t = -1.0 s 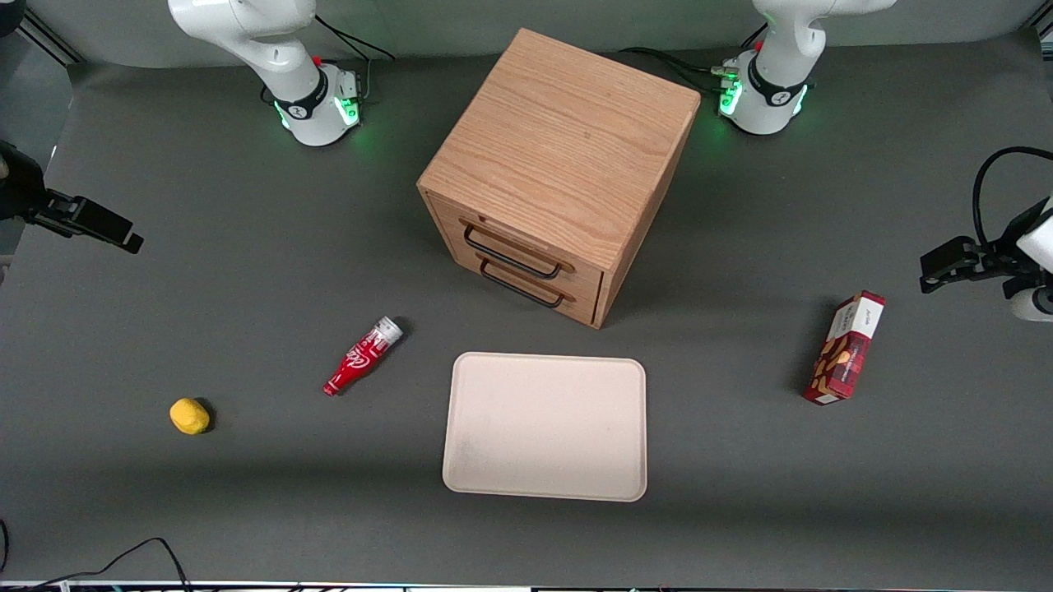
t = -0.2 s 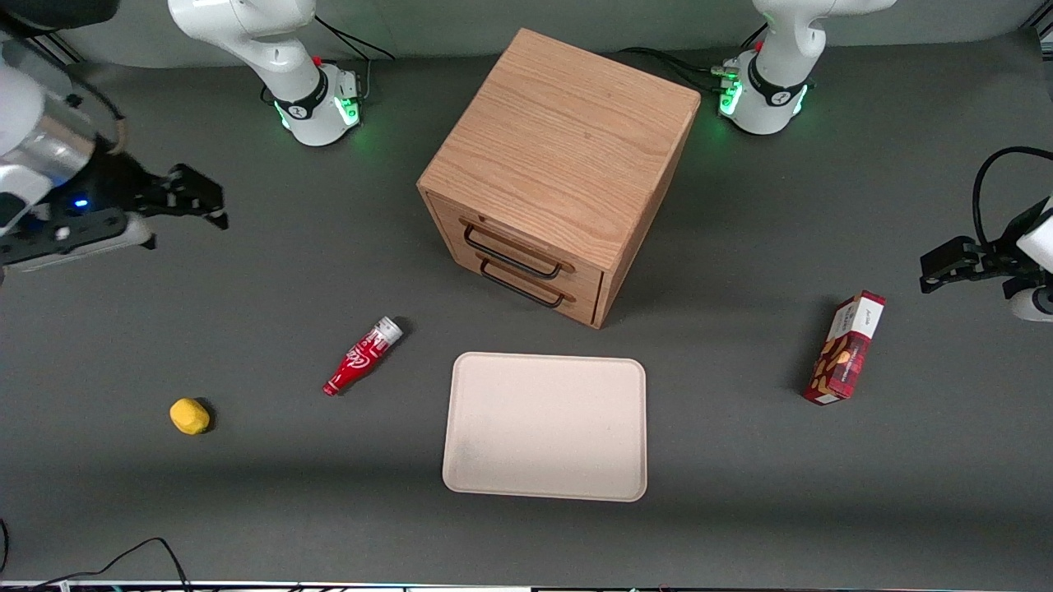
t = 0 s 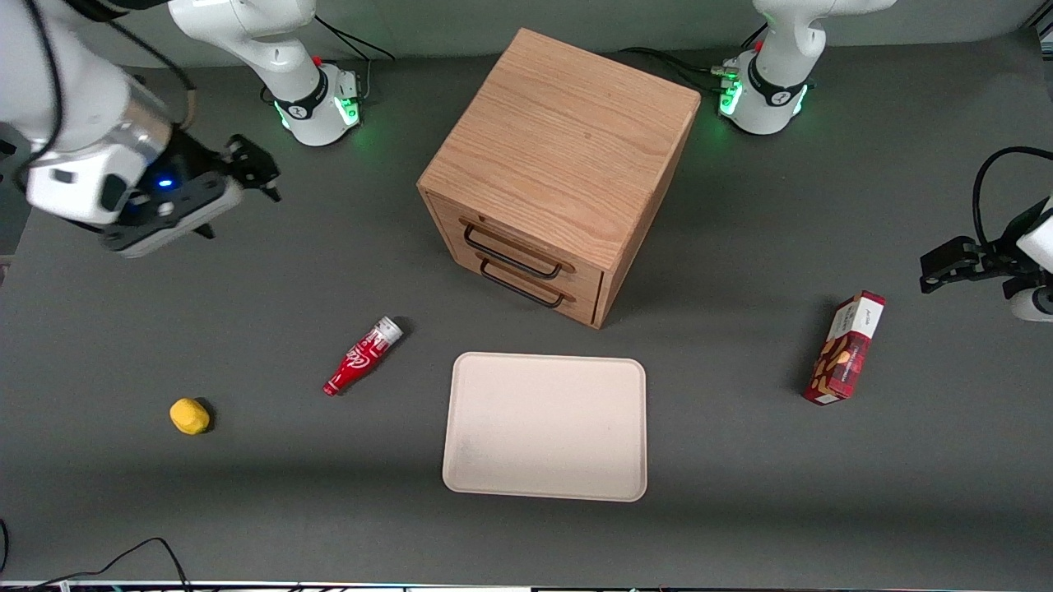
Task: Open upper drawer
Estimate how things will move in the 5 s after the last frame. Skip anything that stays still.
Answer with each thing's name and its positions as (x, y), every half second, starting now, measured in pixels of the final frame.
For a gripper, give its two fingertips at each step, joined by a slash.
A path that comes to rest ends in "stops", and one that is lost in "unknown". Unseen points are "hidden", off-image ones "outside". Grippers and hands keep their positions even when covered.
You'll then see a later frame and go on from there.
wooden upper drawer with black handle: (541, 202) (541, 202) (541, 202) (541, 202) (541, 202) (538, 207) (525, 231) (503, 270) (489, 293) stops
gripper: (213, 232)/(275, 198) (352, 235)/(396, 189) (430, 269)/(465, 221) (471, 287)/(498, 238) (485, 296)/(510, 247) (485, 304)/(507, 255) (466, 331)/(489, 283) (423, 377)/(451, 329) (391, 403)/(425, 355) (333, 330)/(388, 287) (110, 301)/(182, 286)

